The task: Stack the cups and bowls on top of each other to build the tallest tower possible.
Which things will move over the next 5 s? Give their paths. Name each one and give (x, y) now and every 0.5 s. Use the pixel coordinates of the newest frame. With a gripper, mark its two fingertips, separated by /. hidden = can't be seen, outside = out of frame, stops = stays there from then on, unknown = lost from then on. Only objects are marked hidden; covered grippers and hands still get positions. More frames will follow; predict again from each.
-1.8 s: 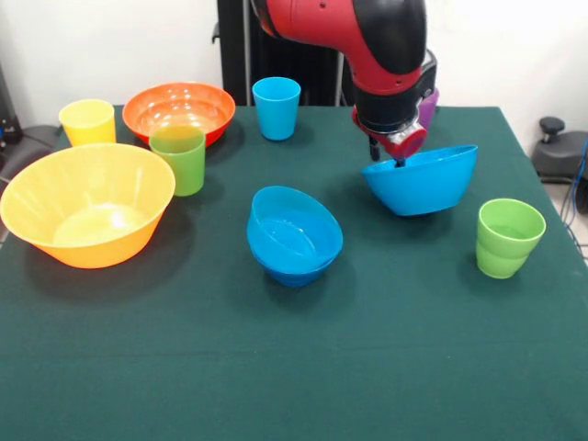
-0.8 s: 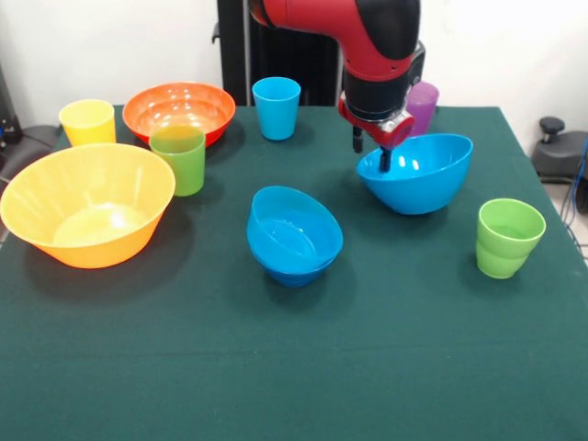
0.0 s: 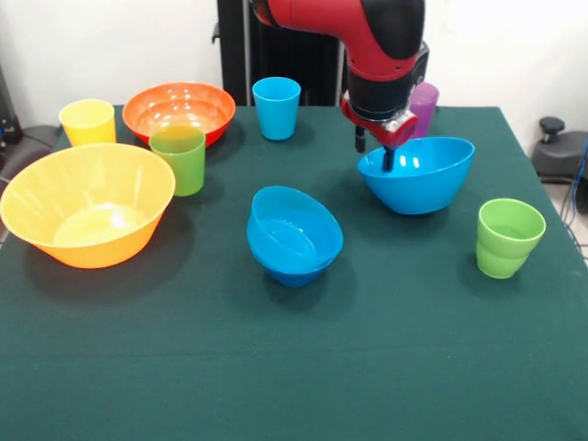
large blue bowl: (416, 175) (416, 175) (417, 175) (420, 176) (424, 177) (425, 177) (425, 178) (426, 179) (428, 179) stops

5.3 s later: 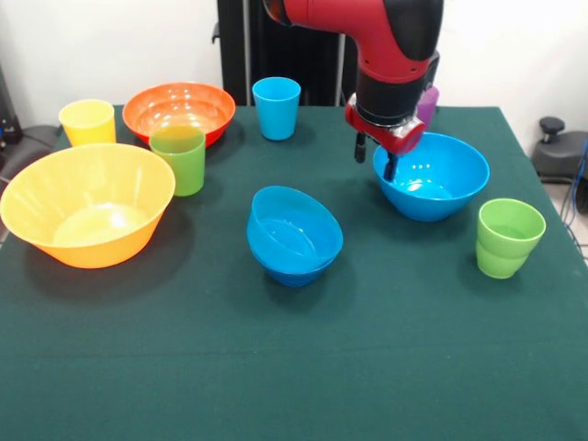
gripper: (386, 181)/(365, 166) (385, 180)/(366, 167) (379, 174)/(374, 171) (380, 175)/(374, 171) (382, 173)/(377, 169) (382, 173)/(378, 170) (381, 174)/(377, 171) (382, 174)/(377, 170) (383, 171)/(379, 168) (385, 168)/(382, 166) (386, 164)/(385, 164)

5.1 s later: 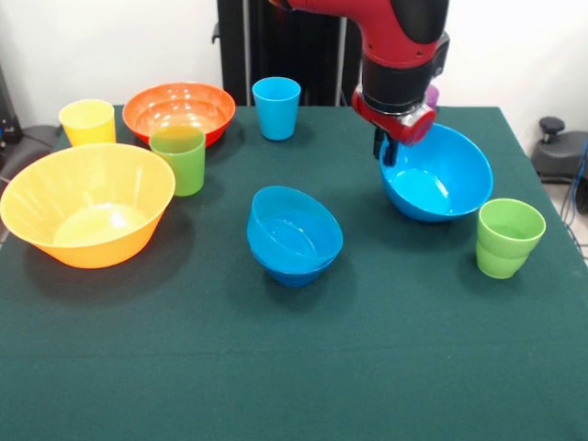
large blue bowl: (435, 172) (436, 172) (436, 171) (435, 170) (436, 169) (435, 167) (440, 164) (451, 144) (457, 137) (452, 136) (437, 135)
gripper: (386, 164)/(385, 163) (387, 163)/(386, 163) (387, 161)/(387, 161) (390, 155)/(390, 155) (392, 153)/(392, 153) (392, 150)/(392, 150) (400, 143)/(400, 143) (405, 126)/(405, 126) (417, 117)/(417, 117) (409, 117)/(409, 117) (397, 117)/(397, 117)

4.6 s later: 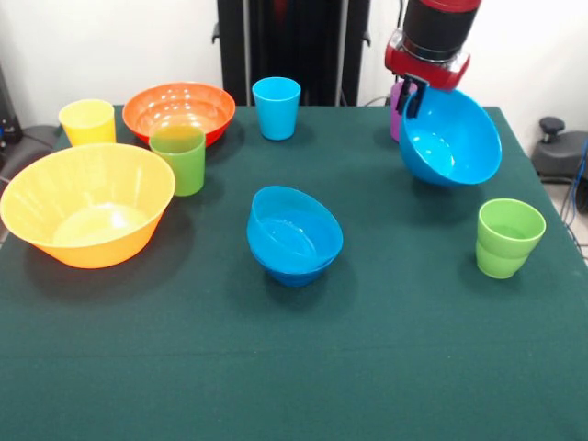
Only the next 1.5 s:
large blue bowl: (450, 136) (433, 135) (413, 139) (404, 140)
gripper: (407, 117)/(407, 117) (392, 117)/(392, 117) (372, 121)/(372, 121) (362, 124)/(362, 124)

